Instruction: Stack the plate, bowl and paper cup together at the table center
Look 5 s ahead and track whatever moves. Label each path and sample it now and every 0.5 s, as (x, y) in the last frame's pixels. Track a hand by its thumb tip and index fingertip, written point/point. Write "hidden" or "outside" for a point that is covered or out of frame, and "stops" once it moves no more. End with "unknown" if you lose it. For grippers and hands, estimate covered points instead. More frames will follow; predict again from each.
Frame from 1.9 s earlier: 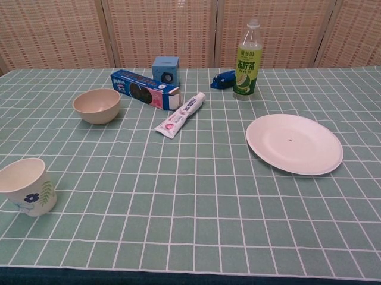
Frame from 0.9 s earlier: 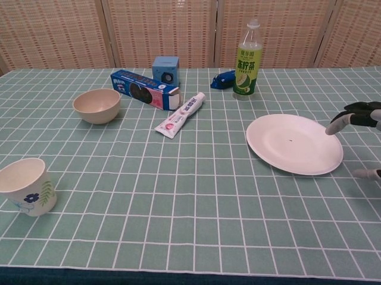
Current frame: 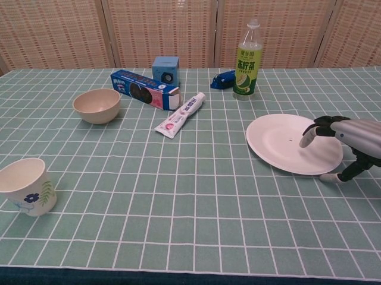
white plate: (294, 144) (290, 137) (287, 122) (282, 112) (235, 99) (167, 111) (147, 127) (153, 141) (170, 169) (174, 175) (174, 175)
right robot hand: (321, 178)/(302, 145) (311, 164)/(295, 146) (305, 137)/(294, 128) (293, 110)/(291, 107) (249, 87)/(245, 84) (181, 95)/(177, 91) (157, 112)/(154, 106) (170, 134)/(138, 89) (223, 167)/(173, 99) (292, 152)/(250, 73) (363, 125)/(335, 37)

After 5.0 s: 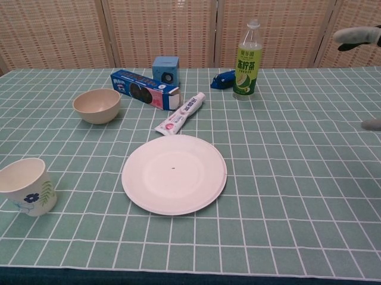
beige bowl: (97, 106) (97, 106) (97, 106) (97, 106) (98, 105) (102, 103) (113, 104) (137, 125) (164, 146) (177, 155) (173, 158)
left robot hand: outside outside (55, 117)/(77, 92) (74, 121)/(88, 104) (84, 120)/(90, 110) (90, 117)/(92, 110) (95, 121)/(97, 115) (111, 141)/(113, 136) (135, 161)/(138, 157) (146, 168)/(152, 164) (134, 160)/(154, 150)
right robot hand: (363, 125)/(335, 37) (378, 122)/(365, 30) (380, 122)/(377, 27) outside outside outside outside outside outside outside outside

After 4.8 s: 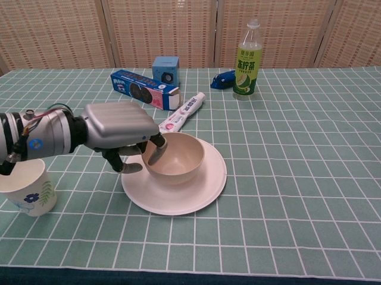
floral paper cup: (28, 186) (28, 186) (28, 186) (28, 186) (28, 186) (28, 185) (30, 176) (52, 146) (108, 121) (162, 128) (178, 139)
left robot hand: (141, 167)/(151, 163) (123, 148)/(158, 129) (47, 145)/(101, 105) (3, 192)/(82, 129) (0, 203)/(75, 138) (14, 205)/(78, 148) (27, 193)/(78, 146) (52, 161)/(95, 126) (110, 132)/(147, 101) (166, 139)/(195, 110) (182, 150)/(205, 121)

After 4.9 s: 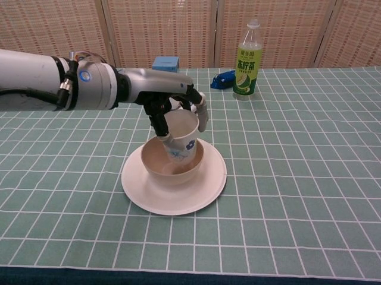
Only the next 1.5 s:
floral paper cup: (179, 137) (173, 151) stops
left robot hand: (184, 148)/(206, 119) (173, 156)/(204, 126) (120, 110)/(151, 64) (1, 107)/(25, 55)

